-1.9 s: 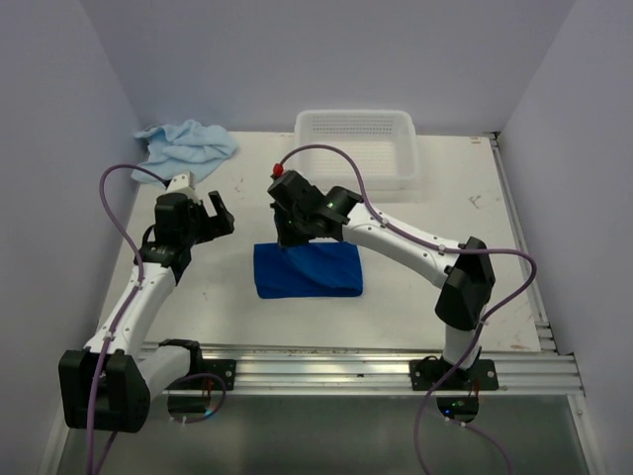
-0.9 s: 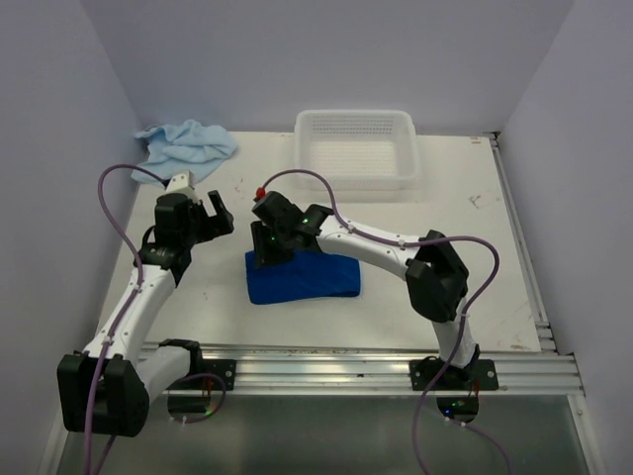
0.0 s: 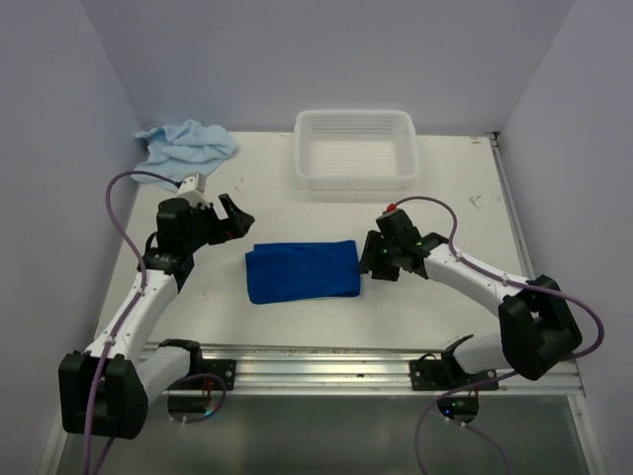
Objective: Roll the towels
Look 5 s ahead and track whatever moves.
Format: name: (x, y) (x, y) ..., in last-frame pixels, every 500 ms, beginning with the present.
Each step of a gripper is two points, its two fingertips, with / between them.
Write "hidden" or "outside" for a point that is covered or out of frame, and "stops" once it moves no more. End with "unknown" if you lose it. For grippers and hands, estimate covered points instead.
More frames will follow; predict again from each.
robot's left gripper: (226, 223)/(253, 218) (255, 226)/(280, 222) (265, 226)/(289, 222) (313, 247)/(318, 245) (350, 255)/(350, 255) (349, 260)/(349, 260) (349, 261)/(349, 261) (346, 261)/(346, 261) (334, 236)/(334, 236) (311, 272)/(311, 272) (312, 275)/(312, 275)
robot's right gripper: (357, 271)/(371, 275) (347, 274)/(360, 279) (354, 282)/(359, 284) (360, 281)/(360, 281) (364, 280)/(364, 280) (363, 282)/(363, 282) (360, 280)/(360, 280) (348, 279)/(348, 279) (353, 282)/(354, 281) (352, 280)/(352, 280) (341, 280)/(341, 280)

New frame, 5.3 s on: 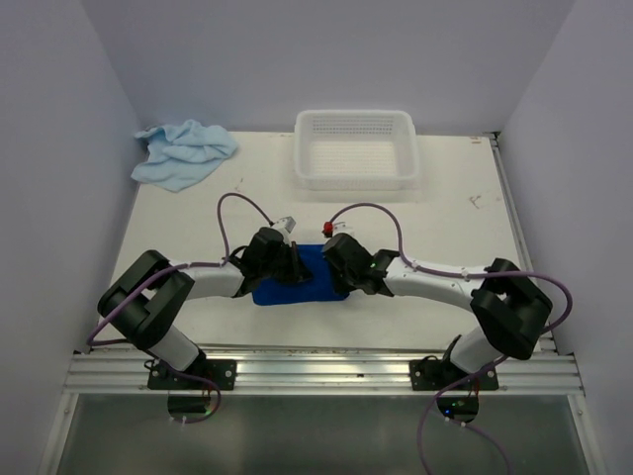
robot's left gripper: (312, 275)/(312, 275) (312, 275)/(312, 275) (312, 274)/(312, 274) (310, 246)/(310, 246) (327, 234)/(333, 232) (321, 242)/(333, 240) (323, 250)/(331, 250) (321, 262)/(324, 262) stops
robot's right gripper: (335, 284)/(335, 284) (331, 286)/(331, 286) (325, 288)/(330, 286) (325, 288)/(326, 288) (324, 286)/(324, 286) (323, 286)/(323, 286) (321, 285)/(322, 285) (321, 285)/(321, 285) (321, 285)/(321, 285) (317, 285)/(332, 281) (335, 262)/(347, 262)

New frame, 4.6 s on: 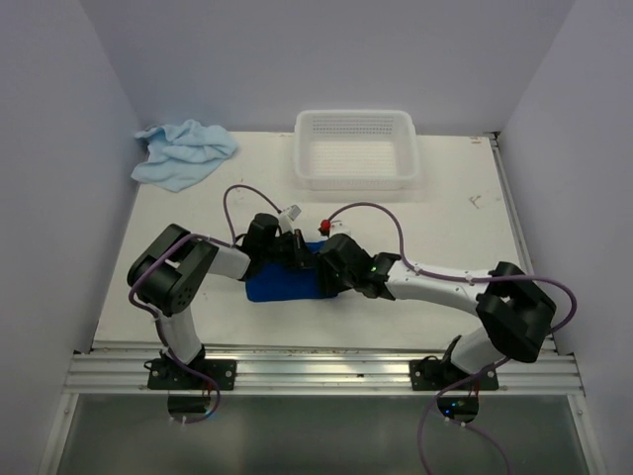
robot's left gripper: (321, 264)/(321, 264) (320, 263)/(320, 263) (319, 263)/(319, 263) (319, 263)/(319, 263) (314, 253)/(315, 253) (314, 257)/(314, 257) (308, 264)/(316, 264) (314, 249)/(316, 250) (322, 263)/(322, 263) stops
robot's right gripper: (317, 284)/(333, 280) (341, 259)/(351, 259) (329, 244)/(329, 244) (321, 247)/(321, 247) (319, 246)/(319, 246) (319, 246)/(319, 246) (319, 246)/(319, 246) (319, 246)/(319, 246) (319, 246)/(319, 246) (329, 236)/(343, 238) (333, 269)/(350, 273)

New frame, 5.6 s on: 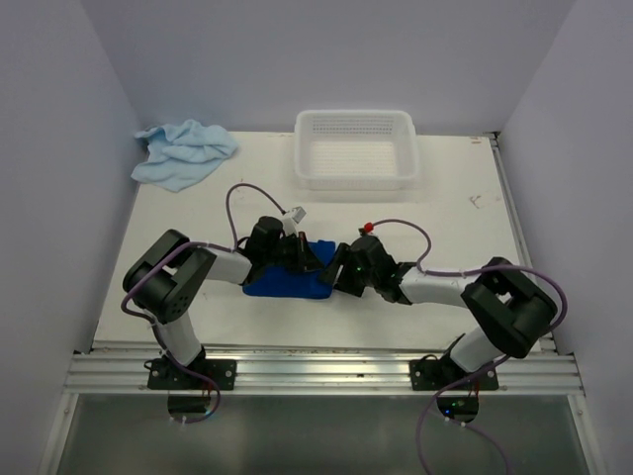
dark blue towel: (290, 269) (291, 267) (294, 270) (305, 279) (311, 283) (313, 284) (311, 283) (308, 284) (305, 285) (301, 285) (299, 284)
robot's left gripper: (324, 266)/(324, 266) (324, 266)/(324, 266) (325, 265)/(325, 265) (331, 252)/(331, 252) (333, 257)/(333, 257) (334, 258)/(334, 258) (332, 258)/(332, 258) (327, 260)/(327, 260) (308, 247)/(309, 247) (305, 236)/(306, 236) (322, 240)/(322, 240)
robot's right gripper: (318, 278)/(334, 286) (315, 279)/(324, 285) (323, 285)/(326, 286) (342, 291)/(346, 291) (346, 292)/(350, 292) (347, 292)/(351, 291) (346, 292)/(349, 291) (342, 293)/(345, 291) (338, 293)/(341, 291) (334, 293)/(337, 290) (332, 293)/(334, 290)

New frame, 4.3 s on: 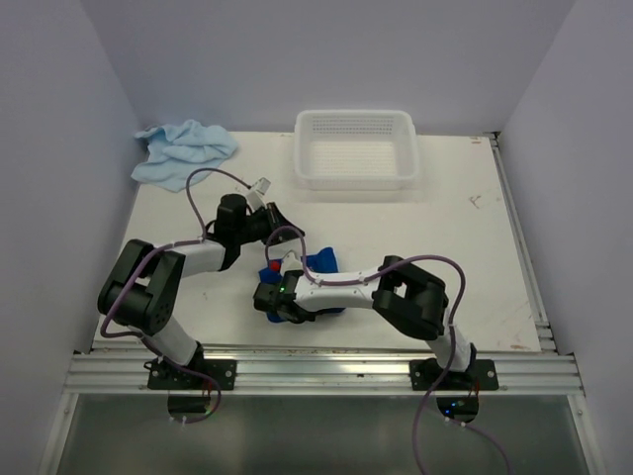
robot's left gripper: (302, 233)/(304, 233) (321, 240)/(322, 240) (323, 244)/(323, 244) (324, 249)/(324, 249) (322, 258)/(322, 258) (317, 260)/(317, 260) (316, 260)/(316, 260) (314, 259)/(314, 259) (312, 257)/(312, 257) stops
robot's right gripper: (335, 293)/(338, 291) (332, 293)/(334, 290) (331, 293)/(333, 290) (330, 294)/(331, 291) (330, 295)/(331, 291) (330, 295)/(330, 291) (329, 298)/(331, 289) (324, 316)/(331, 302) (324, 321)/(340, 309) (333, 293)/(351, 292) (323, 281)/(339, 284)

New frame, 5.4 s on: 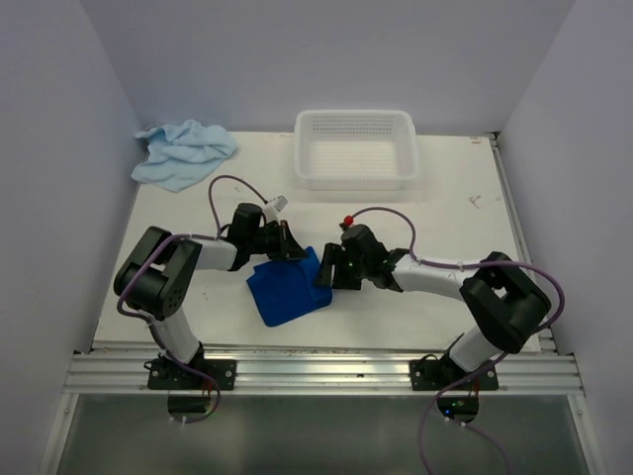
dark blue towel: (290, 288) (288, 288) (289, 289) (295, 290) (303, 290) (296, 289) stops
robot's left gripper: (307, 255)/(307, 255) (306, 256)/(306, 256) (302, 255)/(302, 255) (298, 245)/(306, 243) (293, 242)/(313, 237) (297, 249)/(314, 243) (299, 253)/(317, 249) (301, 257)/(313, 255) (303, 252)/(308, 251) (303, 238)/(304, 238) (324, 263)/(324, 263)
robot's right gripper: (313, 283)/(331, 286) (305, 294)/(322, 293) (309, 294)/(318, 293) (325, 294)/(333, 290) (330, 294)/(337, 290) (322, 297)/(328, 292) (320, 296)/(324, 290) (323, 297)/(326, 291) stops

